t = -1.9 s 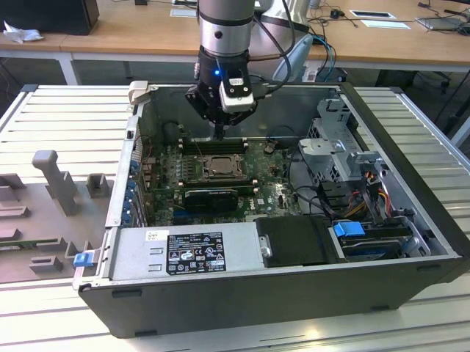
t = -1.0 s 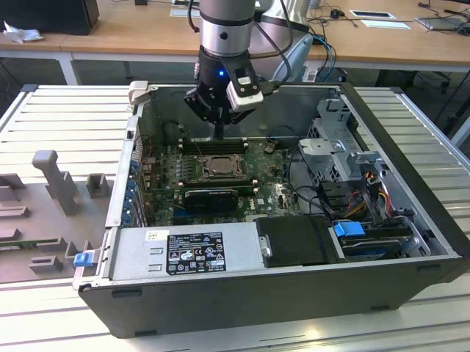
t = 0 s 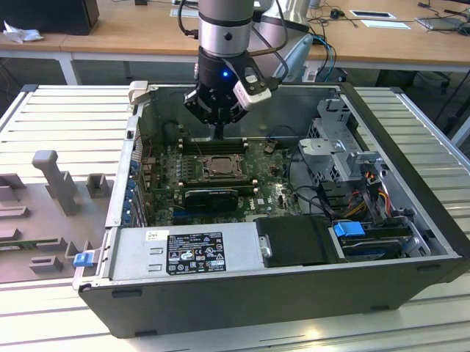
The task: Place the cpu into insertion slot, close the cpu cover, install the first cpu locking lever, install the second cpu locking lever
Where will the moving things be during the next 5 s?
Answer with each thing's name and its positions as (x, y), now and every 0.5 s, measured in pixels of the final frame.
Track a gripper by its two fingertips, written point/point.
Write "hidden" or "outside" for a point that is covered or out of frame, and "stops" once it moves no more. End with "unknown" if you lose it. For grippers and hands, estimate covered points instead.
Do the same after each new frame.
gripper: (218, 139)/(218, 139) (214, 140)/(214, 140) (211, 141)/(210, 141) (203, 142)/(203, 142) (192, 144)/(191, 144) (187, 144)/(186, 144) (186, 140)/(186, 140) stops

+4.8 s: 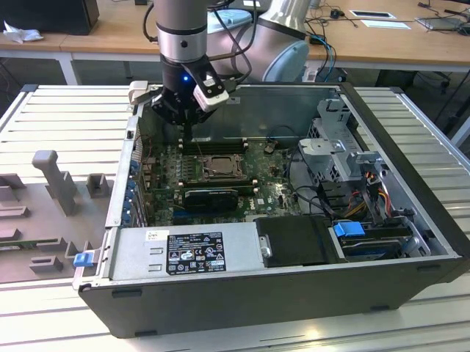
gripper: (189, 139)/(189, 139) (190, 139)/(190, 139) (191, 139)/(191, 139) (193, 139)/(192, 139) (193, 139)/(193, 139) (195, 139)/(195, 139) (196, 139)/(196, 139) (198, 139)/(197, 139) stops

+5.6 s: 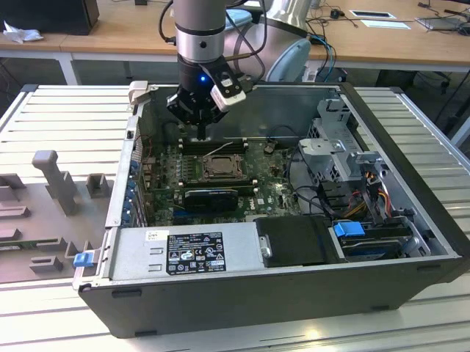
gripper: (202, 139)/(202, 139) (203, 139)/(203, 139) (206, 139)/(206, 139) (208, 139)/(208, 139) (210, 139)/(210, 139) (210, 140)/(210, 140) (212, 141)/(212, 141) (213, 141)/(213, 141) stops

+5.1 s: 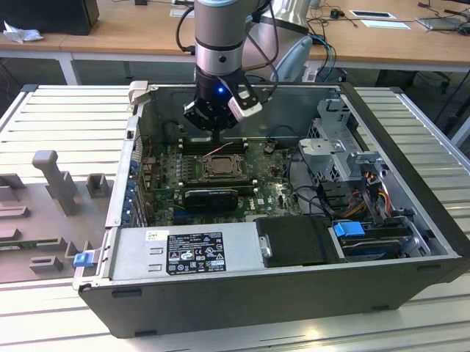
gripper: (216, 143)/(215, 143) (217, 142)/(216, 142) (217, 142)/(217, 142) (219, 144)/(218, 144) (221, 145)/(221, 146) (225, 147)/(224, 147) (227, 149)/(226, 149) (227, 150)/(227, 150) stops

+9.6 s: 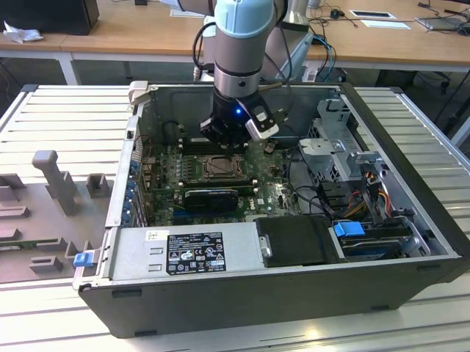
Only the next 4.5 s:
gripper: (229, 155)/(229, 155) (229, 153)/(229, 153) (229, 154)/(229, 154) (230, 154)/(229, 155) (230, 149)/(230, 149) (230, 147)/(230, 147) (230, 149)/(230, 149) (231, 151)/(230, 151) (231, 152)/(231, 152) (231, 146)/(231, 146)

